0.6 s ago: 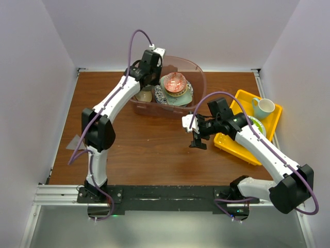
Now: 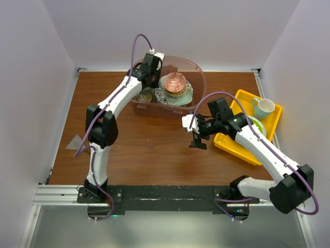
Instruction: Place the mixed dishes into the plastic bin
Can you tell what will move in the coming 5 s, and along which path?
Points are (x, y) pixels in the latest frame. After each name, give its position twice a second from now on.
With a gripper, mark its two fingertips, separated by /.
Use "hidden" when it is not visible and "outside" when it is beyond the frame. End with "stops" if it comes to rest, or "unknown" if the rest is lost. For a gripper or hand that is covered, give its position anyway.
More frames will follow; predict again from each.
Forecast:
robot's left gripper: (154, 84)/(155, 84) (155, 87)/(155, 88) (156, 89)/(156, 89) (151, 89)/(154, 90) (148, 79)/(155, 81) (139, 73)/(154, 76) (131, 71)/(150, 75) (117, 76)/(138, 79) (106, 91)/(127, 94) (104, 101)/(125, 103) (103, 106)/(124, 108)
robot's right gripper: (189, 146)/(187, 127) (189, 146)/(187, 127) (189, 146)/(187, 127) (189, 146)/(187, 127) (189, 146)/(187, 127) (190, 146)/(188, 126) (190, 145)/(189, 126) (194, 140)/(195, 121) (198, 131)/(202, 112) (202, 118)/(212, 101) (205, 98)/(222, 86)

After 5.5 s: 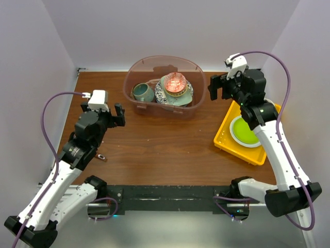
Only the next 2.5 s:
robot's right gripper: (209, 86)/(229, 80) (213, 80)/(234, 78) (211, 81)/(231, 77) stops

